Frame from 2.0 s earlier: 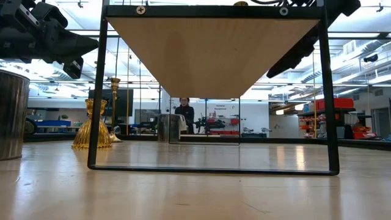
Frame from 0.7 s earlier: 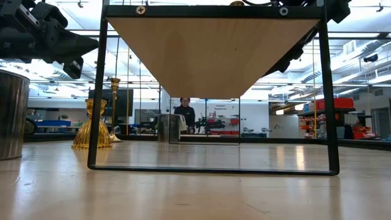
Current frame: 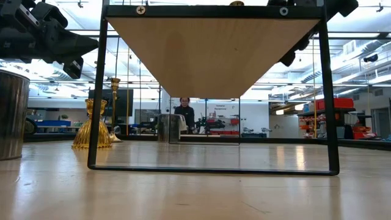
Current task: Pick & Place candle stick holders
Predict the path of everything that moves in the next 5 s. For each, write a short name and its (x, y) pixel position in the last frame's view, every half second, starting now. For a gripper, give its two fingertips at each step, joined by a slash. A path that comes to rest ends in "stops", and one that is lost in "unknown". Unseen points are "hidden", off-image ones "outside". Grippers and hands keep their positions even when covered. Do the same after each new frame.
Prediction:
robot's right gripper: (259, 65)/(259, 65) (262, 60)/(262, 61) (278, 38)/(278, 40) (299, 24)/(297, 26) (327, 20)/(324, 22) (359, 4)/(331, 17) outside/(331, 18) outside/(329, 13) outside/(338, 26) outside/(360, 26) outside

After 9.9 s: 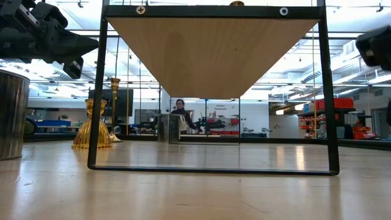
silver cylindrical candle holder: hidden hidden hidden (382, 18) (364, 15) (324, 7) (293, 5) (266, 3) (253, 2) (254, 2) (257, 2)
robot's right gripper: outside outside outside outside outside/(331, 2) outside outside outside outside outside outside

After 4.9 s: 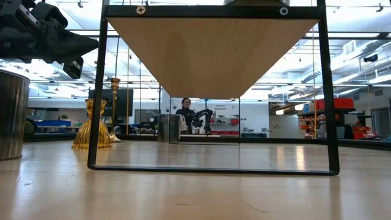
silver cylindrical candle holder: (257, 2) (261, 2) (265, 2) (262, 2) (259, 2) (257, 2) stops
robot's right gripper: outside outside outside/(246, 3) outside outside outside outside outside outside outside outside

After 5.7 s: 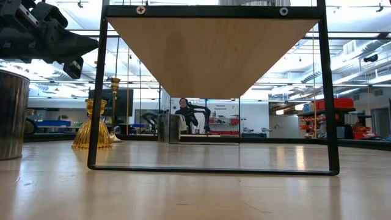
robot's right gripper: outside (239, 4)/(238, 8) (241, 3)/(241, 4) (243, 1)/(243, 1) (243, 0)/(243, 0) outside outside outside outside outside outside

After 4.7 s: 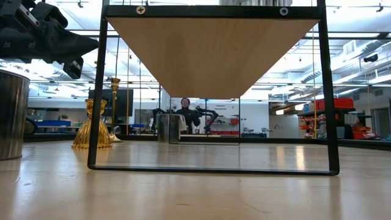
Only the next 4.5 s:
robot's right gripper: outside outside (262, 6)/(261, 6) (267, 26)/(267, 27) (274, 44)/(274, 45) (287, 55)/(287, 56) (296, 66)/(295, 67) (300, 60)/(299, 61) (310, 55)/(308, 56) (312, 51)/(311, 53)

